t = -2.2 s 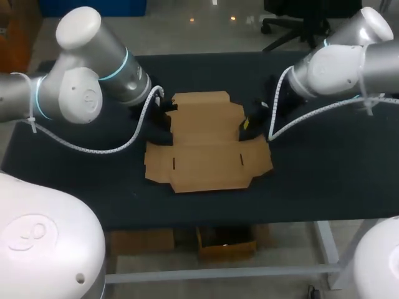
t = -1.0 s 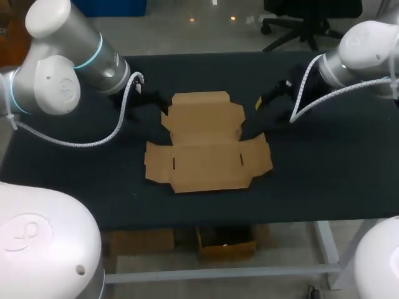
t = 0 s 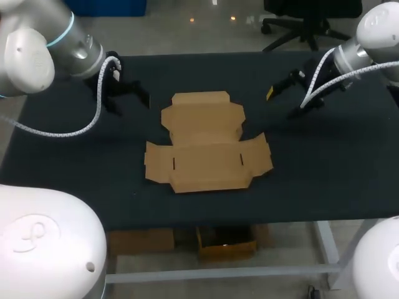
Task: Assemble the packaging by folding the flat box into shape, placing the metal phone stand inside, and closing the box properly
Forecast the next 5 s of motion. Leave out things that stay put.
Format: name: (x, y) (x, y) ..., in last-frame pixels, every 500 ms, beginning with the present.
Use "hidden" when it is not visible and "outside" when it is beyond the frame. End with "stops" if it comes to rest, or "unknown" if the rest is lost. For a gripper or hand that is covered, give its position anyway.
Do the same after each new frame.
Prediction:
robot's left gripper: (132, 107) (134, 104) (135, 104) (135, 101) (134, 97) (134, 95) (135, 96) (135, 95) (134, 97) (133, 98) (137, 94)
robot's right gripper: (282, 107) (280, 104) (272, 103) (263, 105) (261, 109) (256, 108) (250, 108) (245, 110) (241, 113) (238, 111) (241, 101)

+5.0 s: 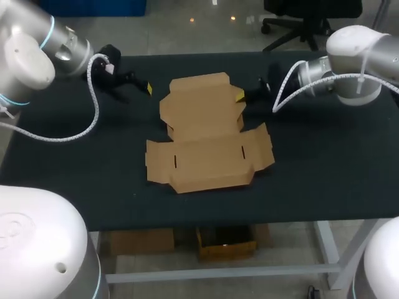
brown cardboard box: (208, 138) (208, 133) (208, 130) (207, 123) (205, 117) (202, 110) (199, 106) (197, 104) (197, 103) (198, 102) (198, 98)
robot's left gripper: (137, 94) (140, 94) (144, 91) (154, 91) (162, 86) (169, 81) (174, 77) (178, 75) (179, 75) (179, 75) (178, 72)
robot's right gripper: (241, 101) (243, 96) (243, 92) (246, 87) (245, 81) (242, 76) (239, 73) (237, 70) (237, 69) (238, 69) (246, 68)

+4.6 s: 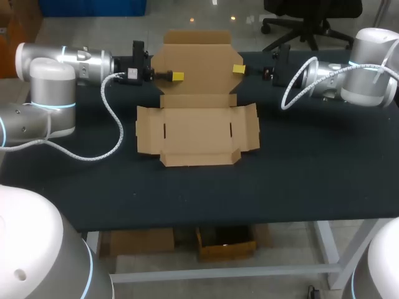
brown cardboard box: (198, 102) (198, 97) (202, 86) (208, 80) stops
robot's left gripper: (179, 75) (178, 69) (182, 59) (189, 53) (189, 52) (189, 52) (187, 50) (189, 53) (189, 55) stops
robot's right gripper: (238, 69) (250, 68) (266, 76) (278, 96) (280, 112) (278, 112) (268, 121) (258, 126) (247, 129) (237, 133) (233, 136)

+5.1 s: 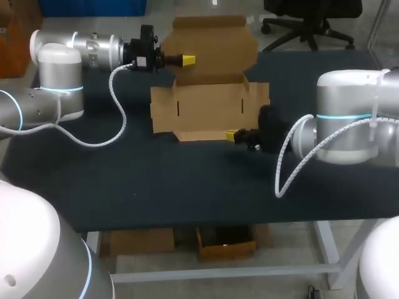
brown cardboard box: (210, 80) (210, 80) (210, 80) (210, 80) (210, 80) (210, 80) (211, 82) (211, 86) (211, 89) (211, 92) (212, 94)
robot's left gripper: (190, 58) (190, 58) (190, 58) (190, 58) (190, 58) (190, 58) (191, 60) (191, 68) (191, 75) (191, 80) (191, 85)
robot's right gripper: (233, 135) (223, 136) (214, 137) (211, 137) stops

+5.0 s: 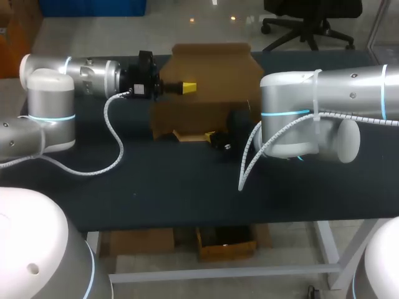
robot's right gripper: (211, 137) (211, 137) (211, 137) (211, 137) (211, 137) (213, 139) (232, 147) (259, 147) (282, 143) (292, 136) (286, 129)

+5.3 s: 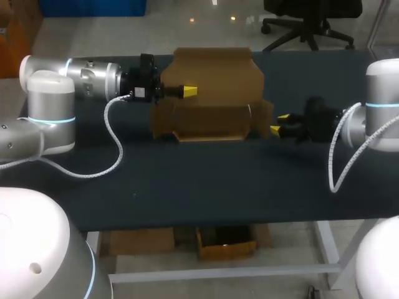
robot's right gripper: (280, 124) (271, 119) (266, 118) (266, 120) (264, 125) (262, 128) (256, 129) (249, 130) (247, 133) (252, 145) (260, 153)

